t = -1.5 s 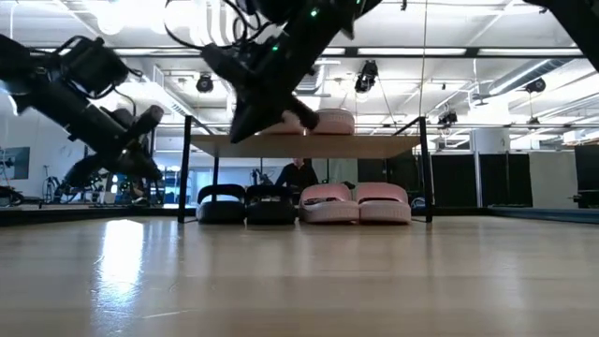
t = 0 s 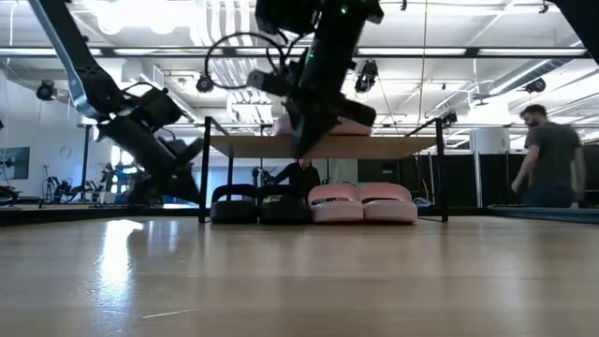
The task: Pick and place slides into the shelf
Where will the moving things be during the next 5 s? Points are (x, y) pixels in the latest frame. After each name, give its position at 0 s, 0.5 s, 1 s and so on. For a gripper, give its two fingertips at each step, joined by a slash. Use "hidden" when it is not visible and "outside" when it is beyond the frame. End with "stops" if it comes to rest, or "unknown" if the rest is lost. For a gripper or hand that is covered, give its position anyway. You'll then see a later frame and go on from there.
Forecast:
robot's left gripper: (204, 200)/(204, 200) (173, 166)/(174, 165) (169, 132)/(169, 131) (169, 136)/(169, 135) (171, 141)/(171, 141) (172, 140)/(172, 140) (172, 142)/(172, 141) (172, 142)/(172, 141) (171, 144)/(171, 143) (172, 144)/(172, 144) (177, 131)/(177, 130)
robot's right gripper: (295, 156)/(295, 156) (300, 195)/(300, 195) (295, 216)/(295, 216) (284, 219)/(284, 219) (344, 225)/(344, 225) (337, 228)/(337, 228) (343, 220)/(343, 220) (376, 216)/(376, 216) (393, 228)/(393, 228) (393, 220)/(393, 220) (414, 159)/(414, 159)

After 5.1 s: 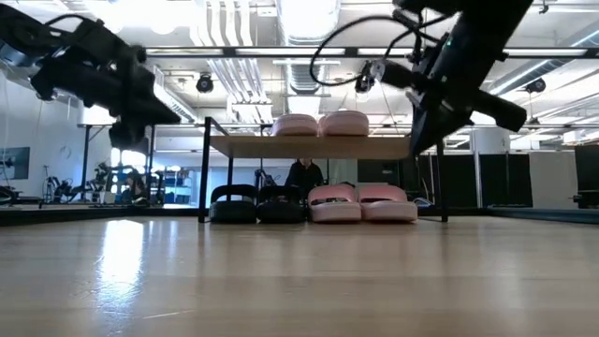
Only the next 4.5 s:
robot's left gripper: (177, 122)/(177, 122) (156, 1)/(156, 1) outside outside outside (141, 33)/(141, 33) (147, 50)/(147, 50) (147, 50)/(147, 50) (148, 52)/(148, 52) (149, 56)/(149, 56)
robot's right gripper: (412, 156)/(412, 156) (355, 22)/(355, 22) outside outside outside (513, 15)/(513, 15) (507, 50)/(507, 50) (504, 64)/(504, 64) stops

